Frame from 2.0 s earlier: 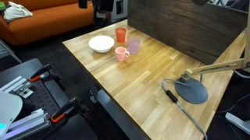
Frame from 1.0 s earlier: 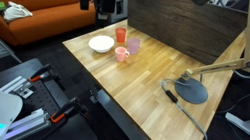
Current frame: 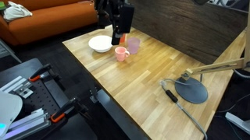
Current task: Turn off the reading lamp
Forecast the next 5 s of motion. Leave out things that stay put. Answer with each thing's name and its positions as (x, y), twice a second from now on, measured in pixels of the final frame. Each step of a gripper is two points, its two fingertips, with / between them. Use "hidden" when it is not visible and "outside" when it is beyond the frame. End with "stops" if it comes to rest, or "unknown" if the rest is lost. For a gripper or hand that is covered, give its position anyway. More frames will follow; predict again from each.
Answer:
black robot gripper: (101, 28)/(115, 44) (112, 33)/(127, 51) (124, 38)/(138, 57) (130, 39)/(145, 58) (149, 53)/(168, 72) (154, 57)/(173, 75) (158, 57)/(176, 75) (164, 61)/(181, 79) (170, 68)/(187, 85) (175, 74)/(189, 88) (180, 80)/(184, 84)

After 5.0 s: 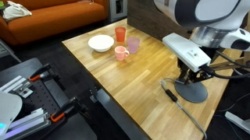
black robot gripper: (180, 80)/(184, 84) (182, 84)/(184, 87) (180, 87)/(182, 89) (176, 88)/(178, 91) (174, 90)/(176, 92) (172, 91)/(174, 94) stops

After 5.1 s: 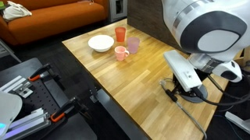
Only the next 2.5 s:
black robot gripper: (171, 92)/(173, 95) (171, 93)/(173, 95) (171, 93)/(173, 95) (177, 92)/(179, 94) (178, 86)/(181, 89) (150, 97)/(154, 102)

